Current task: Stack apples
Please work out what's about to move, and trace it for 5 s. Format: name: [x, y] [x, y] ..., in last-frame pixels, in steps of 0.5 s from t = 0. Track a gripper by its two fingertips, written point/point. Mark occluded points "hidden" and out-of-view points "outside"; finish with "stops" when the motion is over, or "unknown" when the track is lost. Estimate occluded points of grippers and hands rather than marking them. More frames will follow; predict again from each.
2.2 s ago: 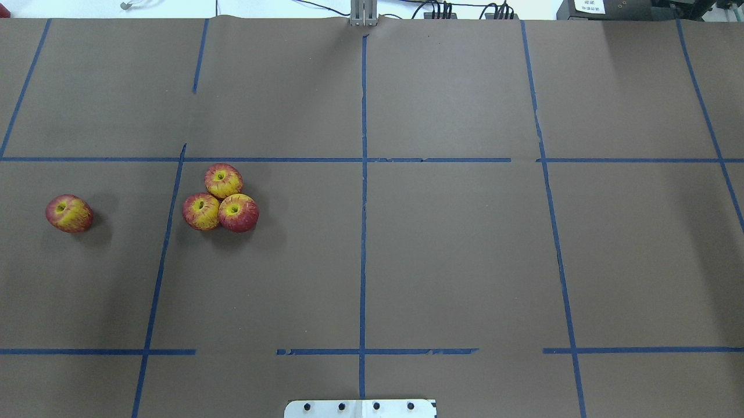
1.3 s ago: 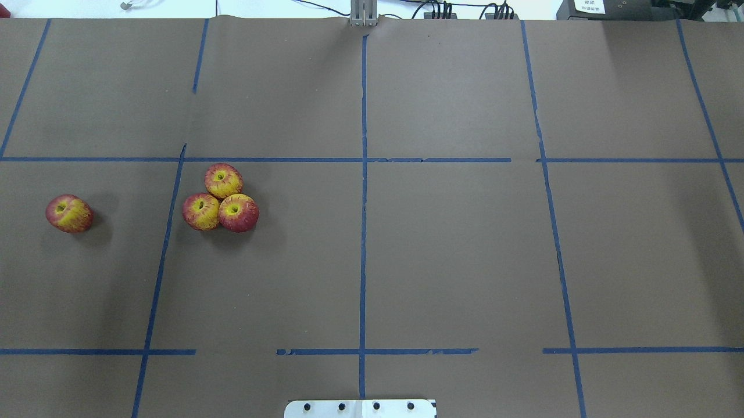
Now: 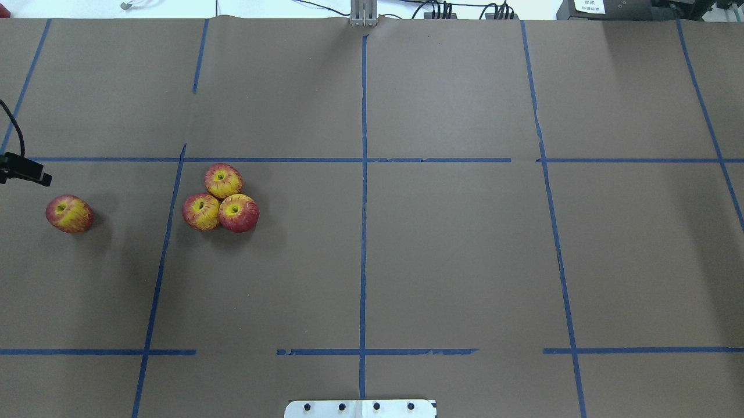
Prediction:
red-yellow apple: [70, 214] [70, 214] [70, 214] [73, 211] [108, 194] [168, 175] [202, 187] [209, 189] stops
robot's left gripper: [7, 178]/[48, 181] [35, 194]/[75, 196] [45, 206]/[85, 209] [56, 211]/[90, 214] [88, 189]/[119, 190] [163, 176]/[194, 172] [189, 188]/[222, 184] [193, 189]/[227, 186] [196, 193]/[230, 190] [191, 192]/[234, 189] [181, 186]/[226, 184]

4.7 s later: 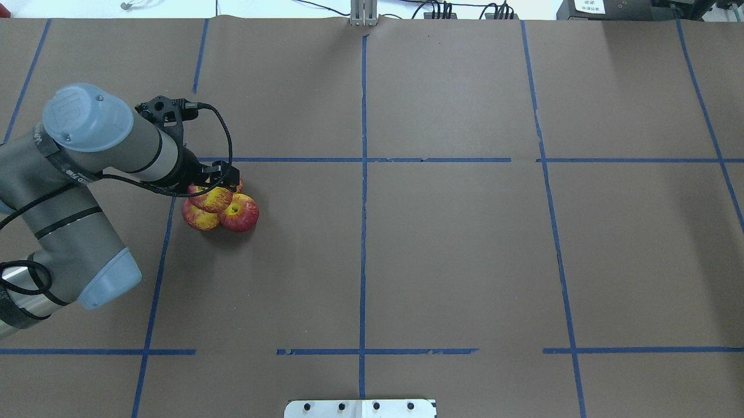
robot's left gripper: [189, 191]/[233, 188] [163, 168]/[211, 167] [74, 134]/[124, 139] outside outside outside outside stops

